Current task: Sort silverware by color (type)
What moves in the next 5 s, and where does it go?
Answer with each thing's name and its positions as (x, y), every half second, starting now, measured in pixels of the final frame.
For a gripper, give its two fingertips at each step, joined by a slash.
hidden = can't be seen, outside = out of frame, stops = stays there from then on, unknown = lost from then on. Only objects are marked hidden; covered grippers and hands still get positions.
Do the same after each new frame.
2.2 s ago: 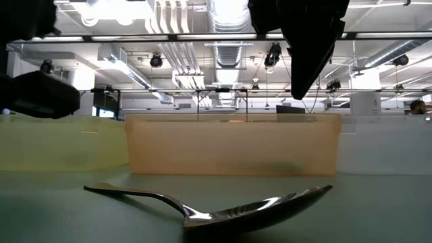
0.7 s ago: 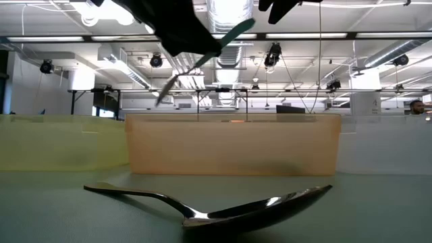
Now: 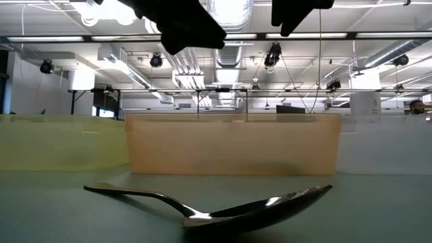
large shiny metal spoon: (226, 211) (226, 211) (226, 211) (226, 211) (228, 210) (235, 210) (240, 209) stops
robot's left gripper: (221, 43)/(223, 35) (120, 25)/(107, 1) outside outside outside outside (64, 5)/(64, 2) outside outside outside outside
robot's right gripper: (277, 28)/(285, 36) (282, 24)/(289, 34) (301, 31)/(306, 41) (310, 37)/(313, 47) (308, 36)/(311, 46) (305, 35)/(309, 45) (257, 28)/(267, 36) outside outside outside outside

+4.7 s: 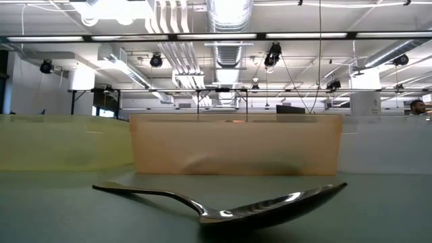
robot's right gripper: outside outside (257, 24)/(259, 25) (384, 93)/(384, 93) (404, 129)/(407, 129) outside outside outside outside outside (410, 83)/(410, 84)

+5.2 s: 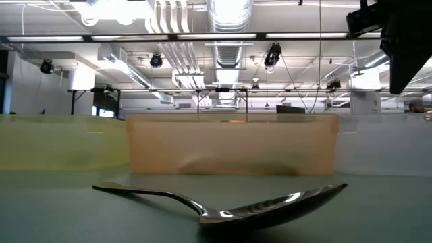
robot's right gripper: (399, 94)/(398, 93) (399, 80)/(400, 83) (374, 65)/(374, 73) (371, 63)/(372, 72) (365, 62)/(366, 71) (351, 54)/(354, 65) (308, 9)/(313, 28) outside outside outside outside

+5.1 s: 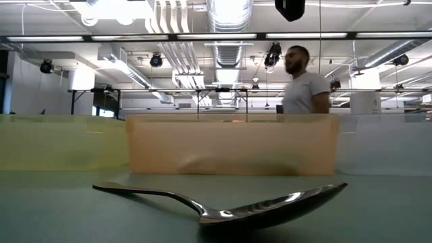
robot's left gripper: outside outside outside outside (172, 94)/(174, 92) (140, 137)/(142, 137) (132, 154)/(134, 154) (142, 146)/(144, 146) (128, 151)/(129, 152) (133, 155)/(134, 156) (133, 152)/(135, 152)
robot's right gripper: outside outside (371, 84)/(372, 85) (381, 97)/(385, 98) (368, 95)/(376, 97) (335, 94)/(349, 96) (319, 95)/(332, 98) (318, 98)/(330, 100) stops

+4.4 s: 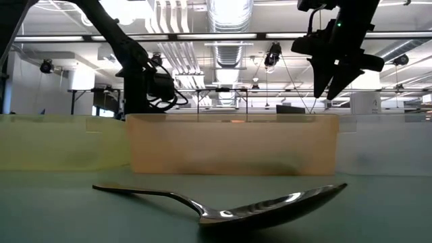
robot's left gripper: (133, 154)/(134, 155) (133, 151)/(134, 152) (130, 160)/(131, 161) (133, 139)/(133, 139) (81, 92)/(81, 92) (45, 95)/(44, 94) (82, 88)/(82, 82) (101, 81)/(102, 76) (100, 85)/(99, 84) (101, 85)/(100, 84) (98, 85)/(97, 84)
robot's right gripper: (318, 99)/(329, 100) (316, 98)/(327, 100) (316, 98)/(327, 100) (316, 98)/(326, 99) (312, 97)/(322, 98) (301, 93)/(309, 95) (275, 102)/(284, 105) (240, 125)/(252, 129) (232, 152)/(243, 152) (233, 163)/(243, 162) (236, 162)/(237, 162)

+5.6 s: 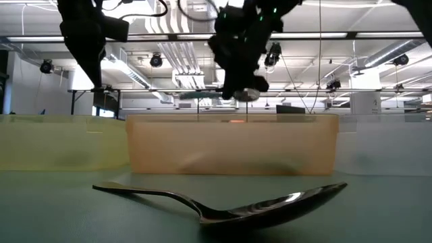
teal-handled spoon: (220, 95) (233, 117) (245, 138) (255, 155) stops
gray and silver utensil: hidden hidden hidden hidden hidden hidden hidden hidden (202, 108) (205, 103) (209, 98)
robot's left gripper: (99, 87)/(98, 86) (110, 85)/(112, 83) (110, 94)/(114, 93) (113, 122)/(118, 124) (114, 154)/(120, 156) (111, 161)/(118, 163) (116, 163)/(118, 163) (169, 136)/(170, 136) (202, 113)/(203, 112) (209, 100)/(210, 99) (215, 91)/(216, 90)
robot's right gripper: (225, 101)/(225, 101) (233, 90)/(233, 91) (253, 97)/(255, 101) (253, 107)/(258, 110) (251, 115)/(257, 116) (257, 119)/(261, 119) (262, 120)/(265, 120) (258, 123)/(262, 123) (230, 118)/(236, 121) (205, 91)/(211, 97) (208, 92)/(214, 98)

